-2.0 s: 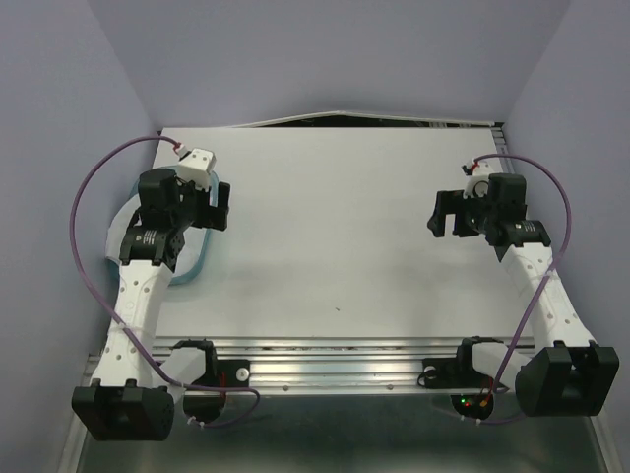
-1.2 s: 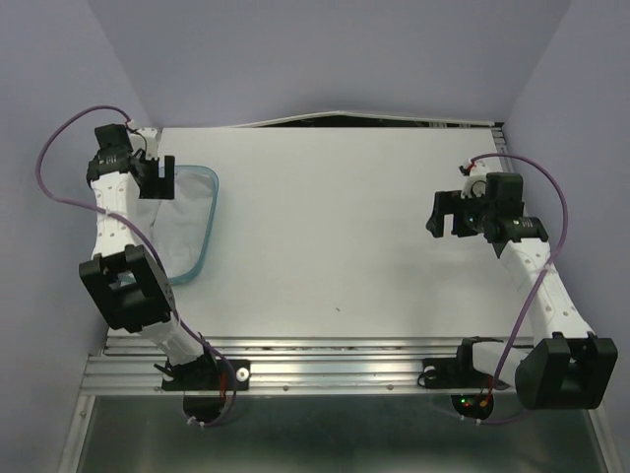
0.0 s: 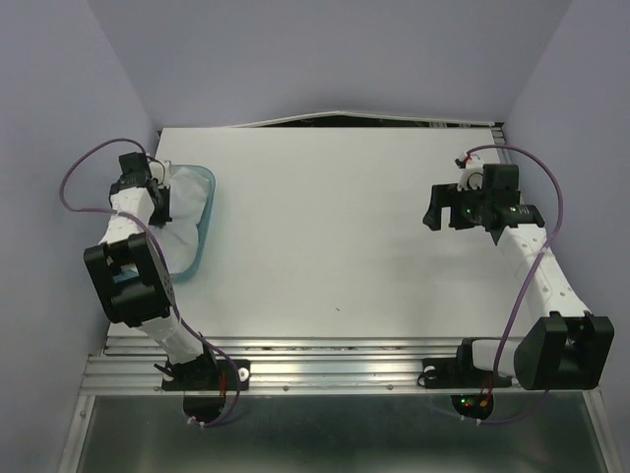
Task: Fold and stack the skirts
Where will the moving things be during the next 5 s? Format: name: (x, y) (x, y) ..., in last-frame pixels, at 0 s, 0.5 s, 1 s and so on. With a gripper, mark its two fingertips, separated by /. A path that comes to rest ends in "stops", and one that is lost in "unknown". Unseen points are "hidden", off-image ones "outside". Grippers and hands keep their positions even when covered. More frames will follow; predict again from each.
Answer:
white cloth skirt: (169, 219) (170, 166) (315, 191) (330, 245) (330, 243) (330, 242) (330, 242) (330, 242) (330, 242) (331, 240) (347, 228)
robot's left gripper: (161, 224)/(161, 224) (160, 134)/(160, 134) (298, 162)/(300, 164) (311, 212)/(321, 226) (281, 233)/(287, 249) (278, 252)/(284, 270) (288, 257)/(292, 272) (294, 264)/(295, 276) (298, 264)/(299, 277) (299, 274)/(299, 274) (285, 215)/(285, 215)
robot's right gripper: (424, 219)/(453, 216) (423, 217)/(451, 213) (424, 208)/(452, 205) (419, 225)/(445, 216) (388, 264)/(394, 251) (369, 266)/(371, 253) (369, 259)/(369, 259) (373, 262)/(373, 262) (374, 262)/(374, 262) (375, 260)/(375, 260) (413, 212)/(413, 212)

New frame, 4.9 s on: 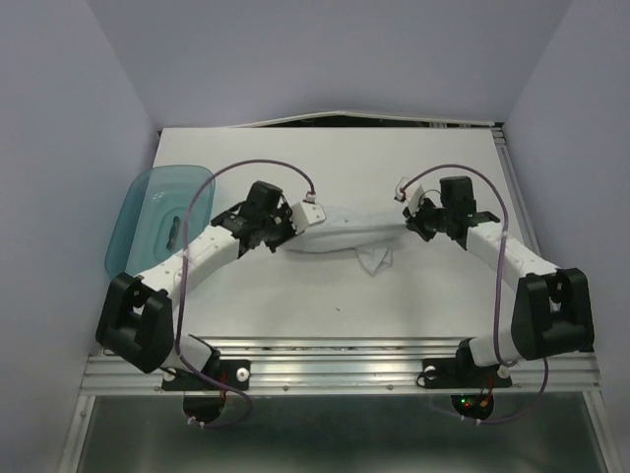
white cloth skirt: (346, 235) (350, 189) (352, 149) (348, 197) (352, 224) (354, 234) (354, 251) (348, 242) (341, 232) (339, 230) (336, 235)
robot's left gripper: (288, 234)/(288, 234) (286, 156)/(286, 156) (284, 103)/(284, 103) (292, 239)/(292, 239) (293, 252)/(293, 252) (291, 244)/(291, 244) (289, 263)/(289, 263) (287, 226)/(287, 226) (282, 216)/(283, 217) (273, 185)/(287, 202) (290, 222)/(291, 224)
robot's right gripper: (409, 225)/(409, 225) (419, 149)/(419, 149) (428, 102)/(428, 102) (417, 221)/(417, 221) (422, 251)/(422, 251) (428, 241)/(428, 241) (425, 255)/(425, 255) (415, 227)/(415, 227) (411, 221)/(413, 211) (408, 206)/(415, 196) (400, 233)/(400, 233)

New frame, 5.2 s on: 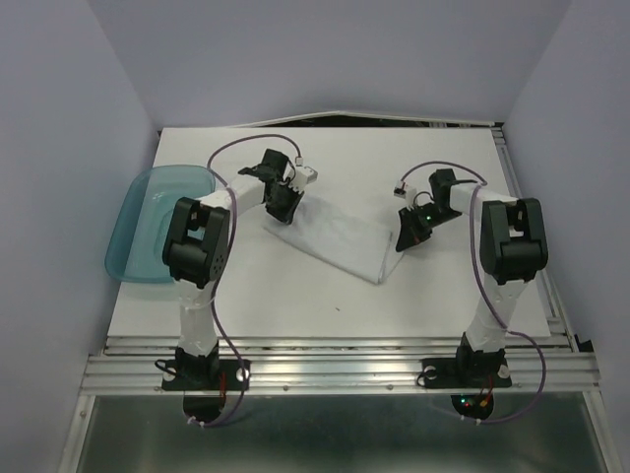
white cloth skirt: (335, 237) (336, 228) (334, 227) (325, 233) (311, 250) stops
robot's left gripper: (292, 223)/(292, 223) (298, 185)/(307, 194) (343, 224)/(349, 238) (321, 263)/(322, 273) (307, 248)/(308, 266) (314, 264)/(316, 284) (328, 285)/(329, 303) (335, 286)/(335, 294) (333, 290)/(333, 290) (326, 296)/(326, 296) (325, 299)/(325, 306)
robot's right gripper: (397, 250)/(397, 250) (374, 263)/(377, 261) (391, 228)/(396, 228) (397, 209)/(401, 210) (367, 213)/(372, 216) (338, 211)/(343, 214) (341, 211)/(341, 211) stops

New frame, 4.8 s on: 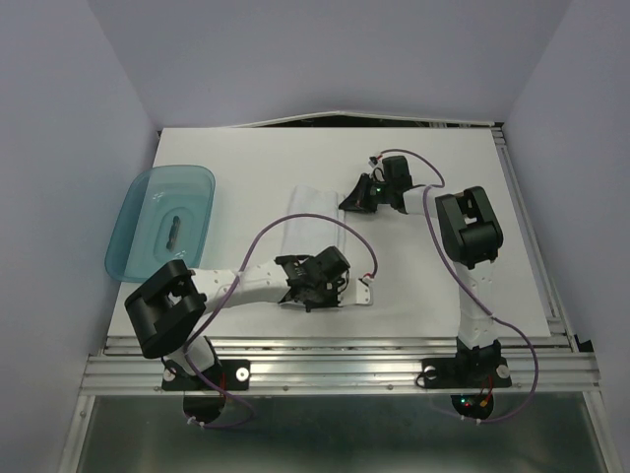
robot's left gripper: (324, 301)/(324, 301) (314, 272)/(318, 289) (320, 206)/(330, 213) (328, 205)/(338, 209) (331, 212)/(338, 214) (335, 213)/(340, 214) (339, 216)/(339, 216) (342, 214)/(342, 214) (345, 214)/(345, 214) (328, 211)/(335, 213) (330, 292)/(335, 297)
robot's right gripper: (342, 207)/(342, 207) (342, 207)/(345, 209) (355, 199)/(361, 202) (350, 206)/(355, 208) (346, 207)/(350, 210) (344, 211)/(344, 211) (344, 211)/(344, 211) (343, 211)/(343, 211) (343, 212)/(343, 212) (347, 210)/(352, 212) (356, 233)/(361, 235)

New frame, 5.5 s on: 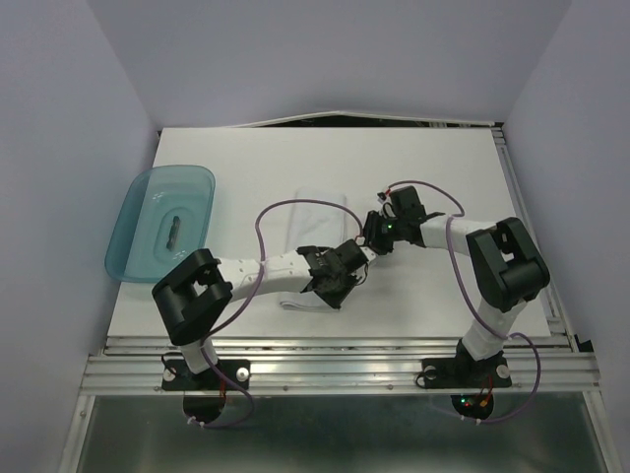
white cloth skirt: (315, 249) (315, 249) (315, 249) (315, 249) (315, 250) (316, 250) (316, 250) (316, 250) (316, 250) (338, 246) (366, 247)
robot's left gripper: (335, 300)/(339, 303) (334, 298)/(334, 298) (336, 299)/(336, 299) (332, 296)/(337, 301) (334, 302)/(334, 302) (339, 296)/(339, 296) (342, 301)/(342, 301) (337, 259)/(355, 281) (291, 184)/(302, 191) (299, 212)/(307, 215) (314, 230)/(321, 238)
robot's right gripper: (351, 250)/(355, 252) (348, 255)/(352, 257) (347, 265)/(347, 265) (345, 267)/(346, 267) (345, 268)/(345, 268) (345, 268)/(345, 268) (345, 268)/(345, 268) (350, 252)/(351, 252) (327, 192)/(335, 192) (348, 214)/(348, 214) (363, 194)/(370, 196)

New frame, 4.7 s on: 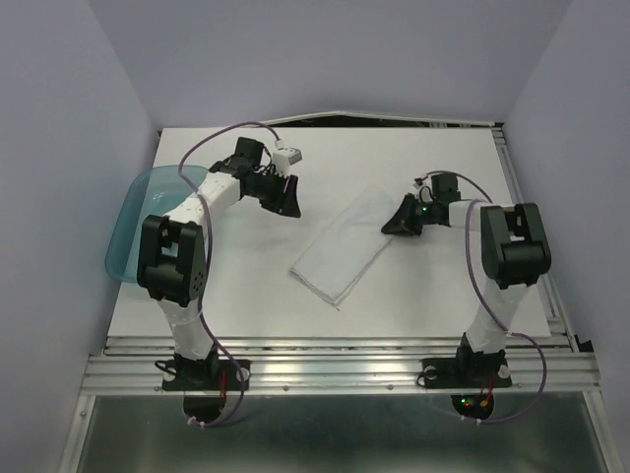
white cloth skirt: (348, 244) (374, 248) (374, 248) (364, 248) (335, 249) (332, 248) (332, 247) (332, 251) (335, 266) (338, 279) (346, 270)
robot's left gripper: (293, 212)/(301, 216) (318, 244)/(324, 252) (326, 261)/(333, 269) (311, 227)/(319, 235) (314, 161)/(328, 178) (323, 257)/(330, 281) (339, 297)/(344, 320) (342, 294)/(345, 305) (338, 314)/(338, 314) (345, 329)/(345, 329) (346, 265)/(346, 265)
robot's right gripper: (379, 230)/(381, 231) (368, 168)/(377, 168) (380, 198)/(384, 197) (397, 228)/(397, 228) (361, 260)/(361, 260) (365, 241)/(366, 241) (341, 245)/(342, 245) (344, 261)/(344, 261) (340, 246)/(347, 247) (327, 212)/(332, 212) (326, 246)/(326, 246)

